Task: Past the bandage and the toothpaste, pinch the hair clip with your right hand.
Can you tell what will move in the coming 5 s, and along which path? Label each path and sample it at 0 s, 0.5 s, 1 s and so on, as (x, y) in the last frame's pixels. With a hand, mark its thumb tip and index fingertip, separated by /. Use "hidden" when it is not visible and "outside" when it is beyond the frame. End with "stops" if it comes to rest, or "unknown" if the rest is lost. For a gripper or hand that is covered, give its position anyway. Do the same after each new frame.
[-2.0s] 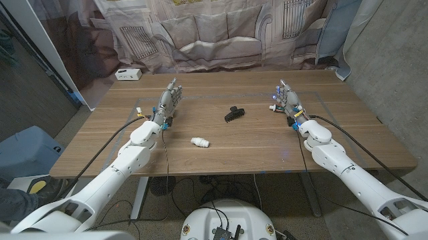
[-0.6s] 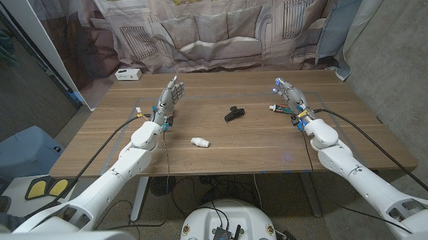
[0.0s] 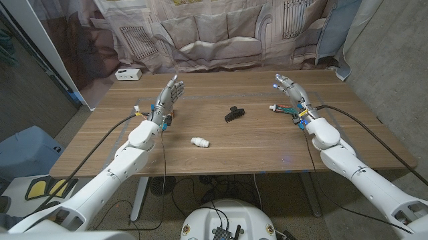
right robot hand: (276, 75)/(278, 79) (274, 78)/(276, 73) (270, 80)/(274, 71) (267, 82)/(272, 70) (265, 83)/(270, 69) (264, 85)/(268, 70) (263, 86)/(266, 71) (262, 89)/(263, 71) (260, 91)/(259, 71) (258, 94)/(254, 74) (256, 97)/(251, 78)

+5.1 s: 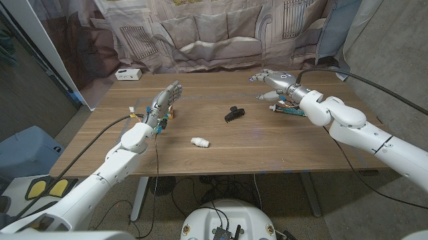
right robot hand: (256, 98)/(250, 79) (254, 101)/(246, 83) (251, 104)/(243, 87) (248, 107)/(239, 91) (246, 109)/(237, 93) (244, 111)/(236, 95) (243, 112)/(235, 96) (242, 112)/(232, 97) (241, 114)/(231, 99) (239, 115)/(229, 101) (239, 116)/(230, 103)

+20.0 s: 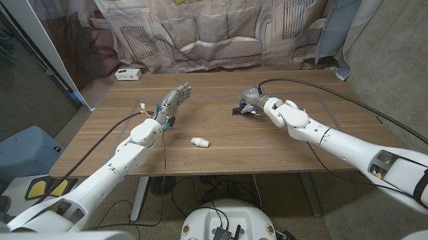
right robot hand: (241, 113)/(241, 104) (242, 114)/(241, 104) (241, 114)/(240, 102) (241, 113)/(238, 100) (240, 110)/(239, 97) (239, 105)/(240, 92) (240, 100)/(242, 87) (241, 95)/(245, 82) (244, 90)/(250, 78) (249, 84)/(257, 73) (255, 80)/(263, 71)

